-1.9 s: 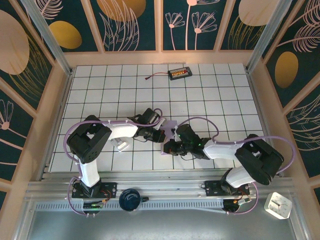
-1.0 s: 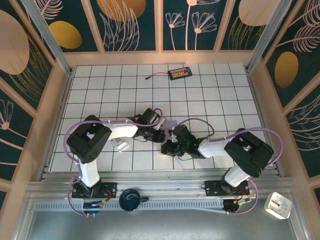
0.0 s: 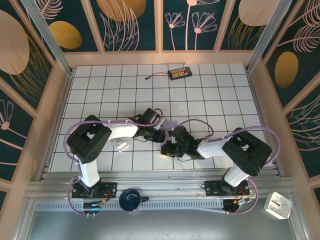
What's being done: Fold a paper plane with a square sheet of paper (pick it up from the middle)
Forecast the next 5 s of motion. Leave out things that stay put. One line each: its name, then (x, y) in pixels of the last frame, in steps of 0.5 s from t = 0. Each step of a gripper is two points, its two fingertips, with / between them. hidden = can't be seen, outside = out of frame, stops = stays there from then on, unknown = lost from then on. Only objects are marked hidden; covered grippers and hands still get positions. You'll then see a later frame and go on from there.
robot's left gripper: (163, 140)/(163, 140) (163, 140)/(163, 140) (163, 140)/(163, 140) (163, 140)/(163, 140) (163, 140)/(163, 140) (163, 140)/(163, 140) (163, 140)/(163, 140) (163, 139)/(163, 139) (162, 138)/(165, 139) (156, 136)/(162, 137) (156, 148)/(161, 150)
robot's right gripper: (161, 152)/(161, 152) (161, 154)/(161, 154) (163, 150)/(163, 150) (163, 149)/(163, 149) (164, 150)/(164, 150) (162, 152)/(162, 152) (161, 155)/(162, 155) (172, 150)/(172, 150) stops

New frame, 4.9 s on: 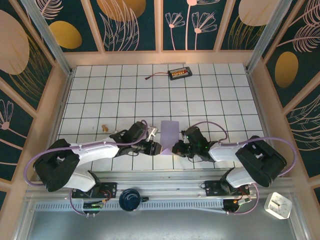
robot's left gripper: (156, 148)/(161, 149) (161, 145)/(166, 148) (165, 144)/(167, 145) (164, 142)/(164, 142) (163, 143)/(164, 144) (163, 143)/(163, 143) (163, 143)/(163, 143) (161, 142)/(164, 144) (163, 146)/(163, 147) (163, 151)/(163, 151) (162, 150)/(162, 150)
robot's right gripper: (172, 151)/(172, 151) (172, 146)/(172, 146) (170, 144)/(170, 144) (171, 145)/(171, 145) (173, 146)/(173, 146) (169, 138)/(169, 138) stops

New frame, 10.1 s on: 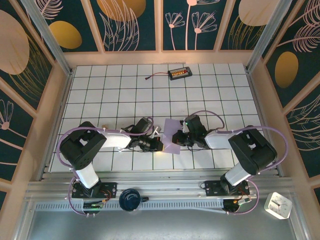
robot's left gripper: (162, 150)/(162, 150) (162, 150)/(162, 150) (162, 150)/(162, 150) (162, 150)/(162, 150) (162, 151)/(162, 151) (162, 151)/(162, 151) (162, 151)/(162, 151) (162, 150)/(162, 150) (161, 144)/(165, 144) (167, 141)/(167, 141) (170, 144)/(170, 144)
robot's right gripper: (172, 141)/(172, 141) (166, 143)/(166, 143) (165, 146)/(165, 146) (166, 145)/(166, 145) (171, 141)/(171, 141) (177, 136)/(177, 136) (184, 130)/(184, 130) (174, 137)/(174, 137) stops

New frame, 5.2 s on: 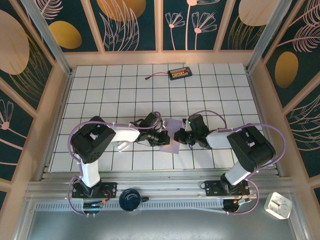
folded purple paper: (171, 136) (171, 136) (171, 136) (171, 136) (171, 136) (171, 136) (171, 136) (171, 136) (171, 136) (172, 136) (189, 120)
robot's left gripper: (169, 143)/(169, 143) (165, 147)/(165, 147) (158, 154)/(158, 154) (165, 140)/(168, 140) (166, 138)/(166, 138) (166, 138)/(166, 138) (166, 138)/(166, 138) (166, 138)/(166, 138) (166, 138)/(166, 138) (166, 138)/(168, 137) (160, 116)/(166, 115)
robot's right gripper: (174, 138)/(174, 138) (175, 138)/(175, 138) (174, 138)/(175, 138) (175, 137)/(175, 137) (181, 144)/(185, 145) (177, 150)/(181, 152) (173, 147)/(178, 148) (173, 142)/(178, 144) (175, 148)/(177, 150) (179, 145)/(179, 145) (191, 127)/(191, 127)

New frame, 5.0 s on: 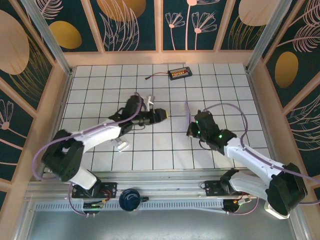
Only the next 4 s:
folded purple paper: (189, 120) (184, 124) (170, 136) (169, 137) stops
robot's left gripper: (161, 117)/(167, 115) (133, 113)/(139, 109) (142, 121)/(146, 118) (161, 121)/(164, 118) (164, 126)/(168, 124) (164, 128)/(167, 127) stops
robot's right gripper: (190, 127)/(191, 127) (179, 138)/(179, 138) (166, 147)/(166, 147) (164, 148)/(164, 148) (164, 148)/(165, 148) (164, 147)/(166, 146) (167, 143)/(167, 143) (171, 143)/(171, 143) (172, 141)/(172, 141)

